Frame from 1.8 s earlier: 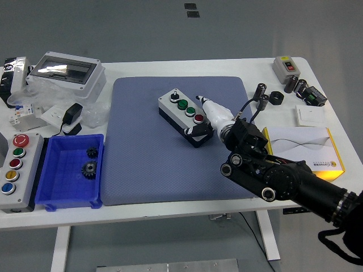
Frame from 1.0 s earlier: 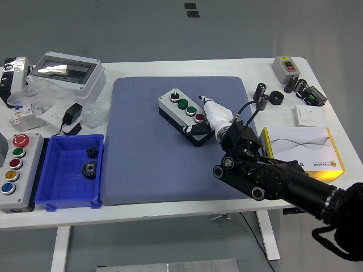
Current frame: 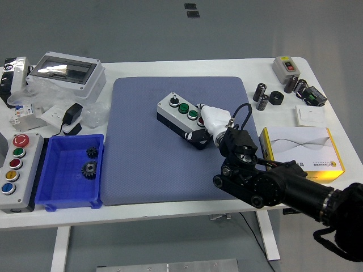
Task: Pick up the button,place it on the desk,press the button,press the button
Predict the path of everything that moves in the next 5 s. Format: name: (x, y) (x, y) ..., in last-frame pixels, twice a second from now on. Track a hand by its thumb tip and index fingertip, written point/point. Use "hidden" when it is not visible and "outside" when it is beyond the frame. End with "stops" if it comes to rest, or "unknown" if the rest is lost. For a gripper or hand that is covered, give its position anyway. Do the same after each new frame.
grey push-button control box: (185, 121) (181, 110) (179, 130) (187, 141) (194, 151) (199, 149) (200, 149) stops
five-fingered robot hand: (185, 137)/(197, 105) (184, 126)/(194, 95) (191, 148)/(185, 110) (199, 158)/(191, 122) (206, 166)/(195, 131) (211, 163)/(195, 130) (214, 162)/(195, 128) (214, 163)/(196, 130) (215, 162)/(198, 129) (216, 157)/(201, 124) (228, 151)/(215, 118)

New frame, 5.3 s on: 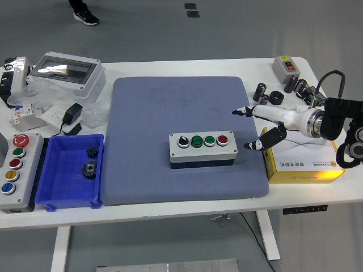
five-fingered robot hand: (244, 146)/(233, 113) (244, 158)/(229, 136) (244, 152)/(229, 136) (238, 154)/(224, 137) (235, 155)/(222, 137) (235, 154)/(220, 137) (239, 157)/(224, 136) (241, 127)/(228, 106) (243, 86)/(240, 60) (255, 104)/(261, 76) (280, 98)/(273, 75)

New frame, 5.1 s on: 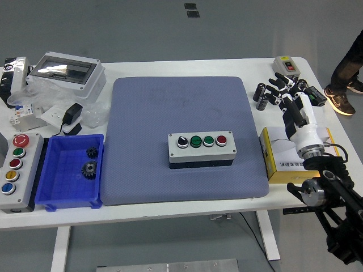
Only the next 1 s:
five-fingered robot hand: (285, 97)/(276, 74) (315, 73)/(296, 63) (327, 60)/(305, 58)

